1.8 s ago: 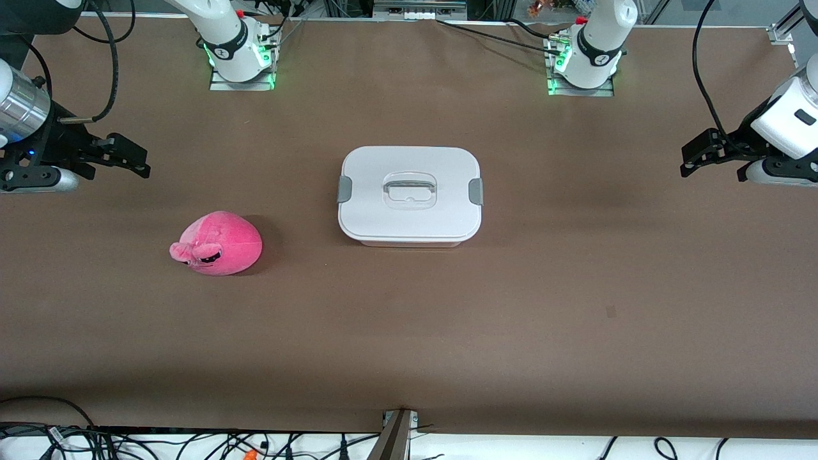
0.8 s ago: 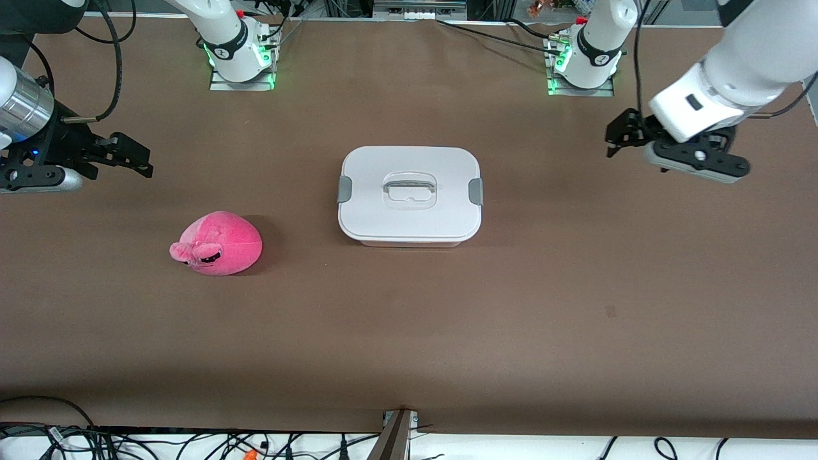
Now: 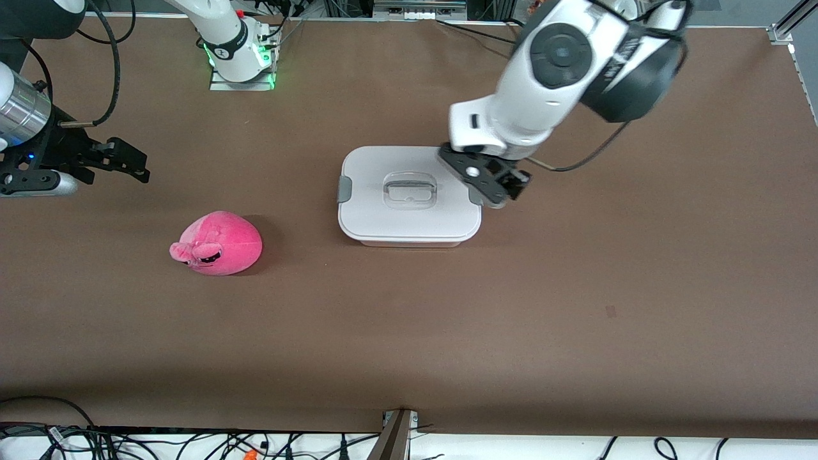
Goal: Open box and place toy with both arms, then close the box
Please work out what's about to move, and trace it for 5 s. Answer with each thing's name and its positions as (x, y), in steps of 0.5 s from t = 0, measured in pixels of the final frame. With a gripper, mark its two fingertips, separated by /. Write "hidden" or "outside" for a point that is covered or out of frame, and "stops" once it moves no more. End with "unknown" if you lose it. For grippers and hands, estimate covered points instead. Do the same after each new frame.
white box lid with handle: (410, 193) (410, 193) (410, 193) (410, 193) (410, 193) (409, 199) (420, 188) (498, 183) (588, 190) (669, 211) (687, 210)
robot's left gripper: (462, 162)/(496, 193) (424, 182)/(441, 219) (410, 182)/(419, 217) (413, 166)/(422, 201) (416, 180)/(420, 193) (416, 189)/(417, 191) (424, 176)/(425, 178) (505, 157)/(506, 160) (610, 190)/(612, 193) (683, 210)/(685, 213) (704, 207)/(706, 211)
robot's right gripper: (94, 179)/(145, 178) (95, 180)/(146, 179) (95, 180)/(146, 179) (95, 181)/(146, 180) (95, 181)/(146, 180) (95, 181)/(146, 180) (95, 191)/(146, 190) (121, 206)/(168, 206) (162, 216)/(203, 214) (177, 224)/(215, 223) (182, 236)/(219, 235)

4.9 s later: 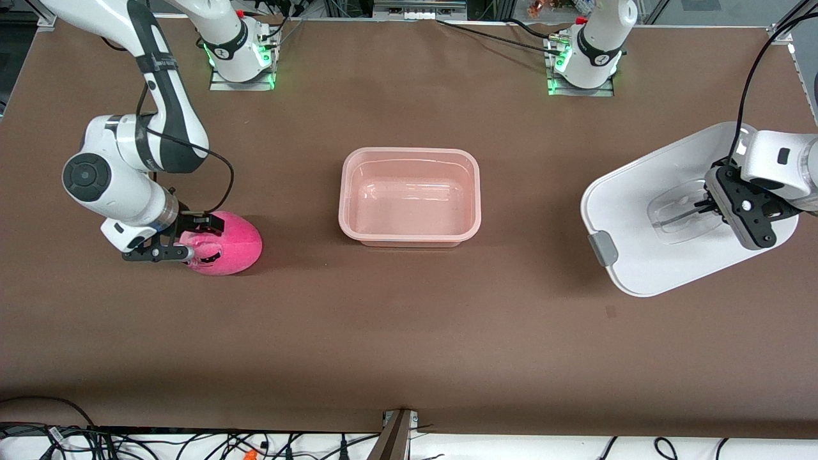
white box lid with handle: (686, 210) (688, 212) (690, 215) (691, 217) (691, 216) (691, 214) (691, 213) (692, 213) (693, 212) (693, 211) (648, 207)
pink plush toy: (219, 243) (226, 236) (233, 229) (240, 223) (285, 206) (333, 194) (373, 194) (391, 202) (405, 204) (423, 204) (423, 204)
robot's right gripper: (180, 234)/(217, 233) (194, 238)/(214, 238) (201, 238)/(205, 237) (220, 220)/(223, 218) (275, 185)/(277, 182) (338, 170)/(338, 167) (376, 180)/(377, 178) (392, 200)/(393, 194) (409, 219)/(419, 192) (397, 229)/(415, 199) (274, 235)/(314, 205)

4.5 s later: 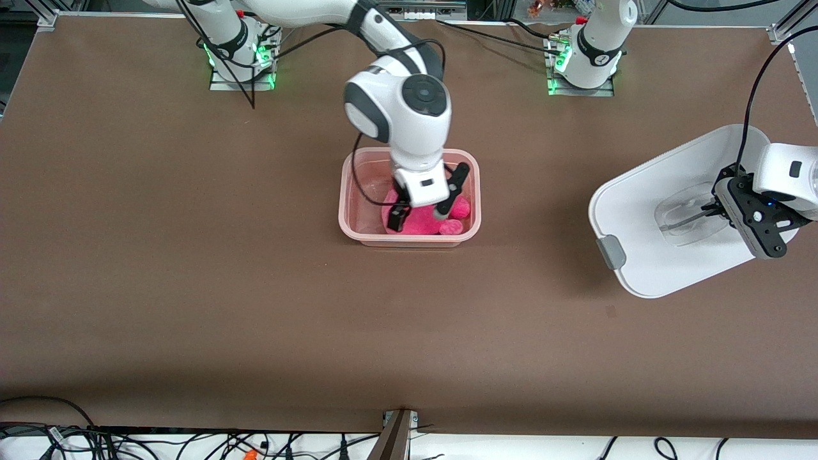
white box lid with handle: (693, 211) (647, 207) (602, 203) (555, 202) (501, 207) (447, 212) (418, 210) (414, 200) stops
robot's left gripper: (710, 209)/(712, 213) (705, 205)/(707, 208) (651, 190)/(652, 194) (546, 208)/(546, 211) (468, 208)/(468, 212) (451, 208)/(451, 211) (421, 198)/(421, 201) (419, 188)/(419, 190) stops
robot's right gripper: (396, 230)/(414, 199) (273, 235)/(313, 205) (191, 193)/(241, 175) (132, 161)/(180, 154) (113, 156)/(162, 157) (99, 160)/(150, 162) (91, 160)/(141, 163) (94, 157)/(146, 159) stops

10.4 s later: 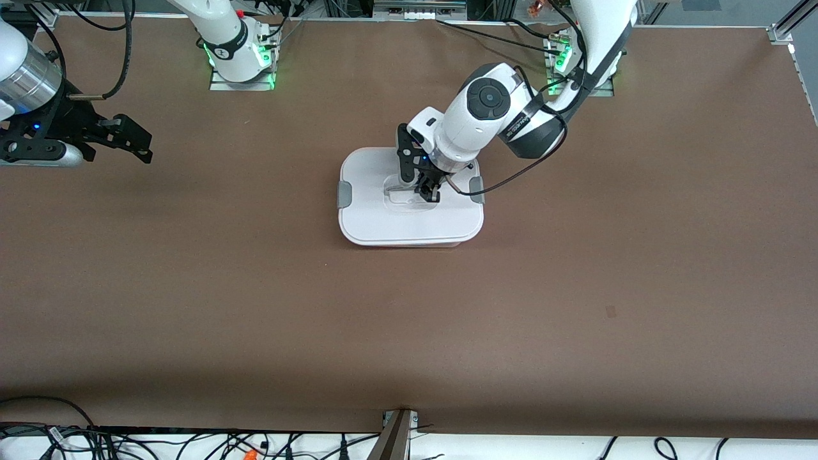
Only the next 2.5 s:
robot's left gripper: (418, 189)/(419, 192) (418, 189)/(418, 192) (418, 188)/(418, 190) (418, 185)/(419, 188) (420, 175)/(421, 196) (451, 148)/(468, 184)

